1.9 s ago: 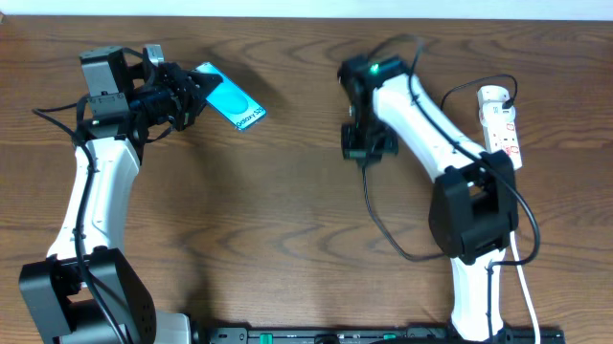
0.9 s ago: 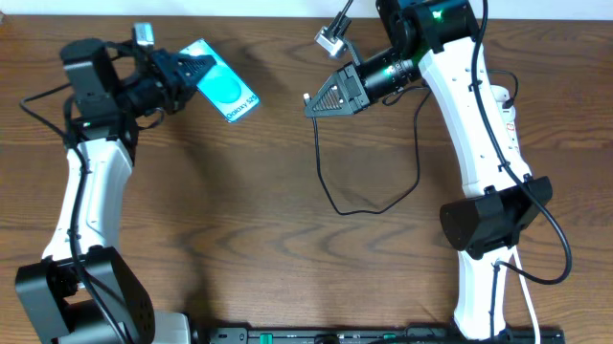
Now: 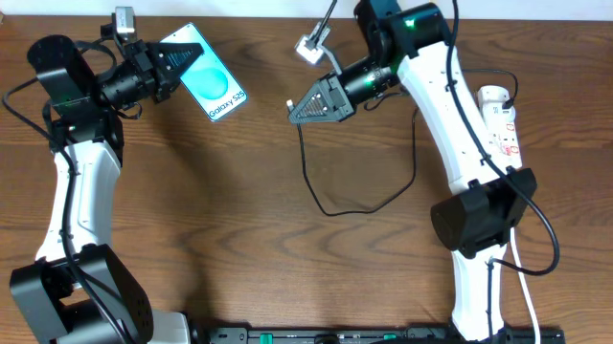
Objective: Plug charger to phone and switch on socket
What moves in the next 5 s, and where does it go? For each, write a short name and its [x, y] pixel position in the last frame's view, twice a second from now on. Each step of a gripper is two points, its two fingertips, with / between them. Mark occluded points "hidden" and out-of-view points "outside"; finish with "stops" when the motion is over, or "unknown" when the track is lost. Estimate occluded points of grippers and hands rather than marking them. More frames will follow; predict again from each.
black charger cable: [407, 149] [438, 155] [446, 166] [447, 167] stops
robot's right gripper: [292, 118]/[292, 118] [371, 130]/[371, 130] [369, 157]/[369, 157] [364, 156]/[364, 156] [364, 167]/[364, 167] [356, 168]/[371, 166] [354, 171]/[373, 169] [357, 173]/[373, 172] [360, 171]/[378, 169] [356, 109]/[380, 109] [352, 162]/[375, 160]

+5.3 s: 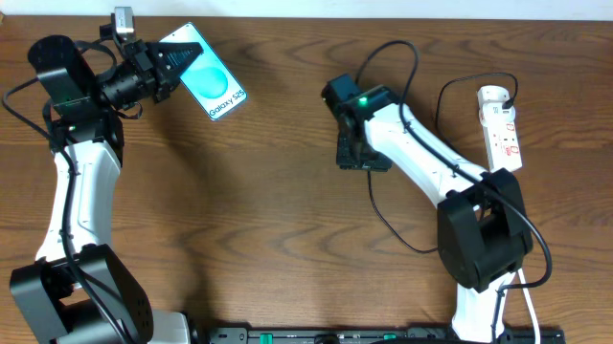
black charger cable: [446, 171] [446, 171] [446, 171] [446, 171] [446, 171] [446, 171] [446, 171] [446, 171] [445, 170] [438, 165] [431, 161]
robot's right gripper: [354, 164]/[375, 165] [357, 168]/[374, 171] [364, 169]/[381, 172] [359, 173]/[375, 175] [359, 166]/[373, 168] [364, 166]/[371, 166] [368, 166]/[368, 166] [362, 167]/[371, 168] [362, 170]/[373, 171] [367, 171]/[367, 171] [363, 167]/[363, 167]

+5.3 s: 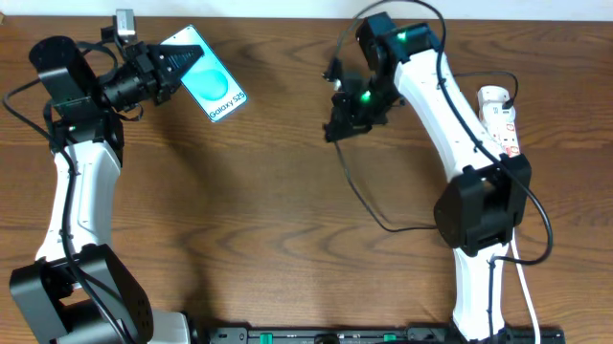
blue Galaxy phone: [205, 74] [205, 74] [213, 61] [211, 56] stops
black charger cable: [426, 158] [409, 153] [393, 146] [391, 146] stops
robot's left gripper: [201, 51]/[201, 50] [201, 51]/[201, 50] [210, 38]/[210, 38] [206, 33]/[206, 32] [206, 32]/[206, 31] [206, 32]/[206, 31] [205, 28]/[204, 27] [205, 29]/[205, 28] [206, 30]/[206, 29] stops
robot's right gripper: [328, 140]/[328, 140] [298, 137]/[298, 137] [268, 121]/[268, 121] [263, 121]/[263, 121] [257, 119]/[257, 119] [255, 115]/[255, 115] [255, 115]/[255, 115] [254, 115]/[254, 115] [249, 120]/[249, 120] stops

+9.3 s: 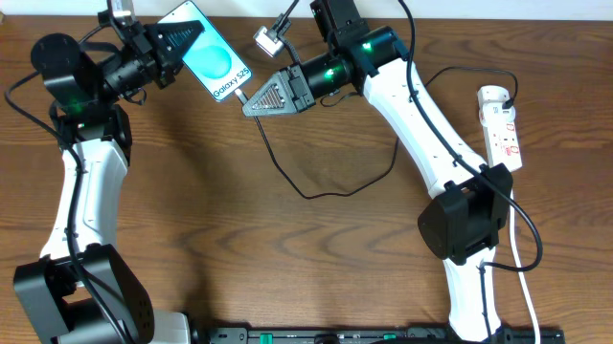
blue Galaxy phone: [205, 51] [204, 50] [202, 49] [203, 50] [204, 51] [210, 60] [216, 70] [223, 85] [228, 123] [230, 162] [233, 175]
black charger cable: [385, 140] [385, 140] [385, 140] [385, 141] [385, 141] [387, 145] [389, 150] [390, 158] [394, 173] [399, 187] [402, 191]
robot's left gripper: [203, 28]/[203, 27] [204, 27]/[204, 26] [202, 27]/[202, 26] [204, 29]/[204, 28] [204, 29]/[204, 28] [224, 43]/[224, 43] [224, 44]/[224, 44] [224, 59]/[224, 59] [230, 113]/[231, 112] [221, 141]/[222, 140] [233, 172]/[234, 171]
robot's right gripper: [246, 111]/[246, 111] [246, 111]/[246, 111] [245, 109]/[245, 109] [243, 106]/[243, 106] [243, 106]/[243, 106] [244, 103]/[245, 103] [242, 103]/[246, 102] [278, 72]/[281, 74] [319, 70]/[339, 75] [340, 103]/[375, 101] [344, 107]/[380, 104]

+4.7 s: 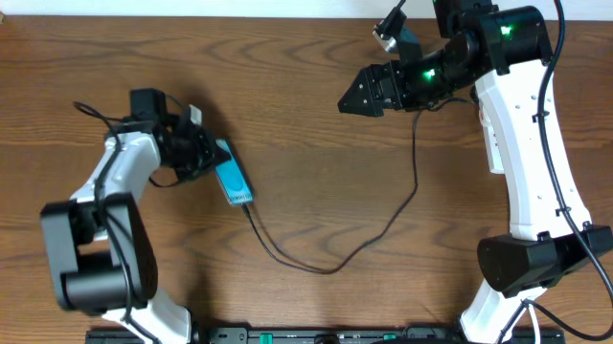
blue Galaxy phone: [231, 173] [235, 177] [238, 180] [242, 184] stops
robot's left gripper: [227, 159]/[228, 158] [233, 171]/[234, 171] [228, 176]/[238, 168] [226, 181]/[244, 167] [219, 190]/[242, 172] [200, 177]/[230, 158] [172, 161]/[213, 144] [173, 166]/[213, 149] [170, 167]/[211, 150] [170, 169]/[211, 151] [168, 172]/[209, 154]
robot's right gripper: [342, 106]/[378, 103] [344, 107]/[380, 104] [344, 107]/[380, 104] [344, 107]/[380, 104] [344, 107]/[380, 104] [355, 107]/[396, 103] [499, 66]/[544, 89] [549, 47]/[576, 80] [502, 102]/[530, 126] [481, 101]/[514, 115] [481, 105]/[514, 120]

